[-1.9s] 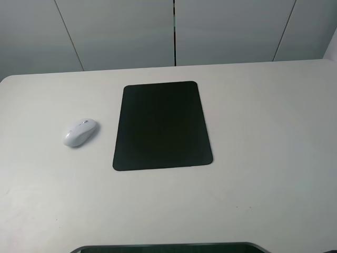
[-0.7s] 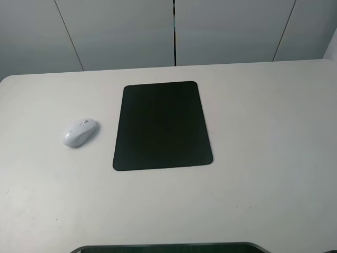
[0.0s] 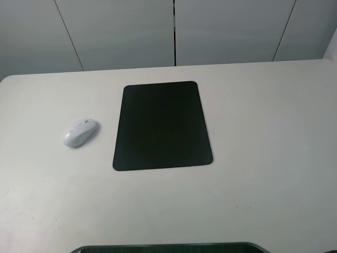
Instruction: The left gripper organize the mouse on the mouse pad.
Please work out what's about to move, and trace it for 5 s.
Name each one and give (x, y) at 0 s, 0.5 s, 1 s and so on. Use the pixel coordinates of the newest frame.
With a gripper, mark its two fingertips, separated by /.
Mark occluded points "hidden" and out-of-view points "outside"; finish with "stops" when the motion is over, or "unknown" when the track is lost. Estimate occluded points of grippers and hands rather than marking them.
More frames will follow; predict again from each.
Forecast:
white computer mouse: (81, 132) (81, 132) (81, 132) (81, 132) (80, 132) (80, 132) (80, 132) (79, 132) (78, 123) (115, 96) (148, 104)
black robot gripper: outside outside (50, 126)/(66, 133) (62, 132)/(77, 137) (68, 133)/(84, 139) (70, 133)/(85, 139) (72, 133)/(87, 139) (73, 133)/(87, 139) (73, 124)/(87, 130) (103, 97)/(126, 97) (136, 104)/(160, 104)

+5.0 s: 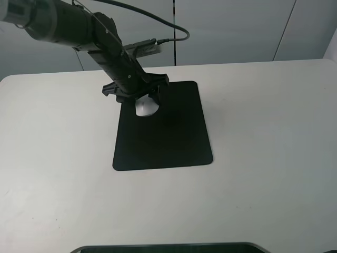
white computer mouse: (147, 103) (160, 113) (165, 118) stops
black robot gripper: (135, 103)/(158, 103) (148, 114)/(171, 112) (151, 119)/(179, 116) (145, 112)/(179, 108) (123, 98)/(157, 95) (64, 100)/(99, 97) (8, 99)/(49, 95) outside outside outside outside

